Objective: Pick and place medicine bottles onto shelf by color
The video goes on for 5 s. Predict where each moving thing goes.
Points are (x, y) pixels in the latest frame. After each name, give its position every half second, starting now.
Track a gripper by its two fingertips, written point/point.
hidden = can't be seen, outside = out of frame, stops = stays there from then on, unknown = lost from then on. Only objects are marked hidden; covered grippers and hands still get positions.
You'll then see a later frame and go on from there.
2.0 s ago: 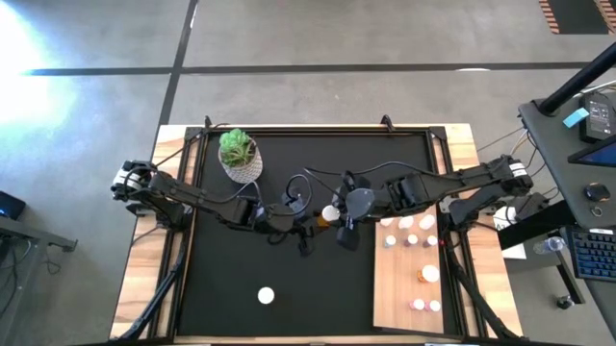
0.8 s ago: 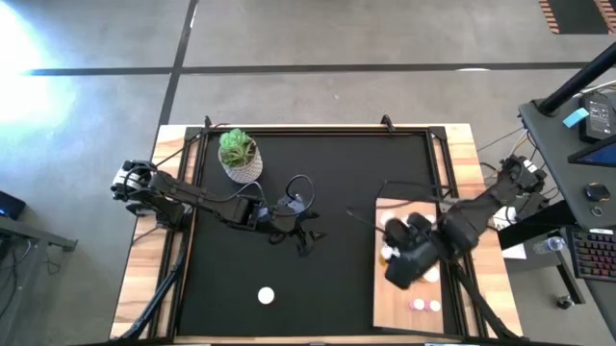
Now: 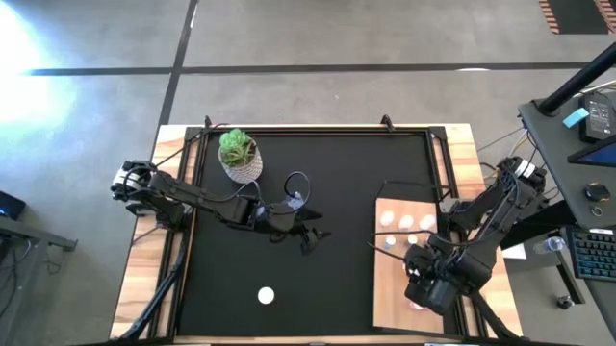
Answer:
left gripper: (324, 215)/(332, 233) (324, 216)/(332, 233) (324, 216)/(332, 233) (282, 229)/(281, 246) (259, 216)/(257, 232) (257, 218)/(256, 230) (278, 220)/(279, 231) (299, 222)/(302, 232) (319, 224)/(322, 233) (330, 226)/(331, 236) (330, 230)/(329, 240)
right gripper: (412, 261)/(404, 274) (411, 262)/(403, 275) (411, 262)/(402, 276) (407, 253)/(402, 278) (407, 240)/(396, 259) (416, 224)/(406, 246) (409, 220)/(400, 242) (403, 216)/(394, 237) (384, 219)/(381, 242) (354, 223)/(355, 249) (340, 219)/(338, 243)

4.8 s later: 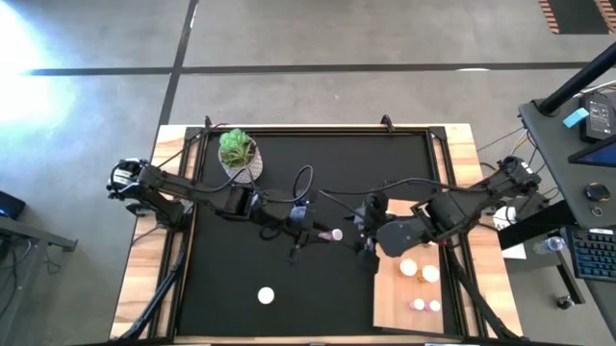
pink bottle with white cap: (330, 235) (332, 234) (334, 232) (334, 232) (355, 250) (377, 269) (390, 280) hidden hidden hidden hidden
left gripper: (329, 231)/(328, 241) (331, 229)/(330, 239) (333, 227)/(332, 237) (333, 227)/(332, 237) (332, 228)/(332, 241) (331, 229)/(332, 246) (330, 232)/(332, 250) (328, 236)/(331, 255) (327, 241)/(330, 260) stops
right gripper: (343, 218)/(340, 244) (337, 220)/(335, 242) (336, 223)/(334, 239) (335, 227)/(334, 236) (356, 245)/(354, 255) (377, 264)/(375, 273) (391, 277)/(388, 287) (396, 283)/(391, 292) (400, 289)/(394, 297) (401, 293)/(394, 301) (399, 296)/(393, 304)

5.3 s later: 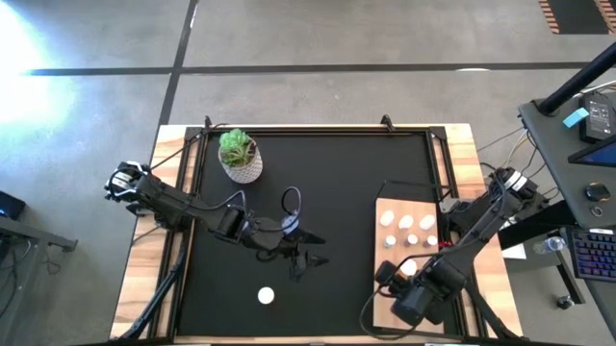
left gripper: (326, 241)/(329, 260) (326, 241)/(329, 261) (324, 241)/(328, 261) (324, 241)/(328, 261) (324, 241)/(328, 261) (309, 255)/(308, 275) (290, 272)/(283, 291) (277, 284)/(266, 301) (274, 287)/(262, 302) (271, 290)/(261, 302) (286, 271)/(278, 283)
right gripper: (399, 297)/(394, 305) (400, 298)/(394, 306) (400, 298)/(394, 306) (401, 298)/(394, 306) (401, 297)/(393, 307) (394, 290)/(390, 302) (385, 281)/(387, 295) (380, 273)/(385, 290) (379, 265)/(384, 288) (380, 260)/(383, 286) (381, 260)/(385, 286)

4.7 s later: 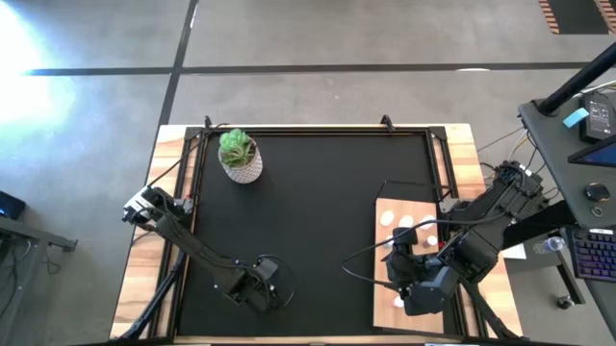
left gripper: (269, 290)/(260, 302) (296, 258)/(290, 270) (307, 226)/(303, 239) (316, 228)/(312, 241) (314, 232)/(309, 245) (311, 234)/(306, 247) (311, 234)/(306, 247) (311, 233)/(306, 247) (312, 231)/(306, 249) (314, 226)/(308, 246) (292, 220)/(287, 241)
right gripper: (380, 260)/(383, 286) (382, 259)/(387, 285) (386, 256)/(391, 282) (389, 253)/(393, 279) (390, 252)/(394, 278) (390, 252)/(394, 278) (390, 252)/(394, 278) (390, 252)/(394, 278) (390, 251)/(394, 277) (392, 248)/(397, 274) (373, 238)/(369, 263)

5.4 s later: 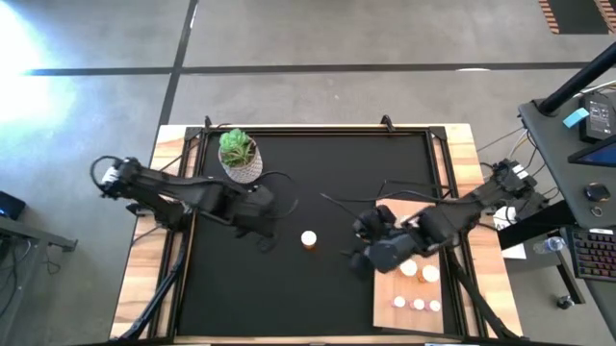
left gripper: (270, 215)/(266, 236) (258, 213)/(254, 234) (245, 210)/(243, 232) (245, 210)/(243, 232) (245, 210)/(243, 232) (245, 210)/(243, 232) (245, 210)/(243, 232) (245, 210)/(243, 232) (246, 210)/(244, 232) (254, 213)/(255, 233) (275, 220)/(281, 239)
right gripper: (353, 229)/(340, 253) (334, 230)/(327, 253) (315, 232)/(314, 254) (309, 230)/(311, 251) (307, 232)/(310, 249) (307, 233)/(310, 247) (307, 234)/(310, 247) (304, 238)/(308, 252) (316, 254)/(321, 267) (341, 266)/(343, 279) (374, 266)/(370, 279)

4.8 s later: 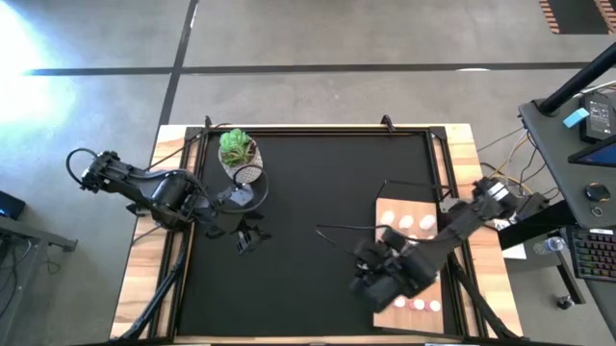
left gripper: (266, 216)/(271, 235) (290, 225)/(296, 244) (303, 233)/(311, 251) (304, 233)/(312, 251) (304, 233)/(312, 251) (304, 233)/(312, 251) (304, 233)/(312, 251) (285, 217)/(289, 237) (266, 201)/(267, 224) (252, 191)/(251, 213) (248, 188)/(246, 210)
right gripper: (363, 268)/(362, 282) (391, 262)/(383, 276) (393, 263)/(385, 277) (392, 266)/(384, 280) (391, 267)/(384, 281) (391, 266)/(385, 282) (391, 265)/(386, 284) (391, 259)/(392, 280) (391, 252)/(397, 276) (398, 246)/(409, 267) (405, 241)/(418, 259)

